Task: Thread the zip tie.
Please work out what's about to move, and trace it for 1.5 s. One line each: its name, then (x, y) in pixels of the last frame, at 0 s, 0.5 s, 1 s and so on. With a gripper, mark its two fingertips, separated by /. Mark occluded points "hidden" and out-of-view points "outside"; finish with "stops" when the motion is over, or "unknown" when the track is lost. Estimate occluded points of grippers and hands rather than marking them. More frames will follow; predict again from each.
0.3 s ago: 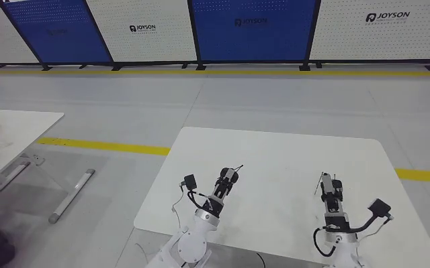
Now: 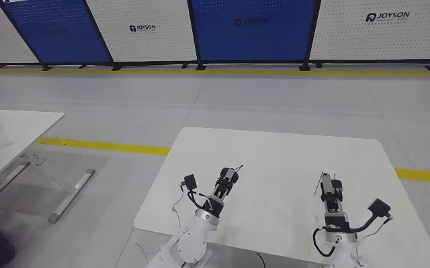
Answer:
black zip tie: (233, 173) (226, 167) stops
robot's left gripper: (233, 167)/(233, 167) (225, 162)/(225, 162) stops
robot's right gripper: (324, 175)/(329, 179) (371, 169)/(364, 182) (397, 171)/(380, 185) (397, 171)/(380, 185)

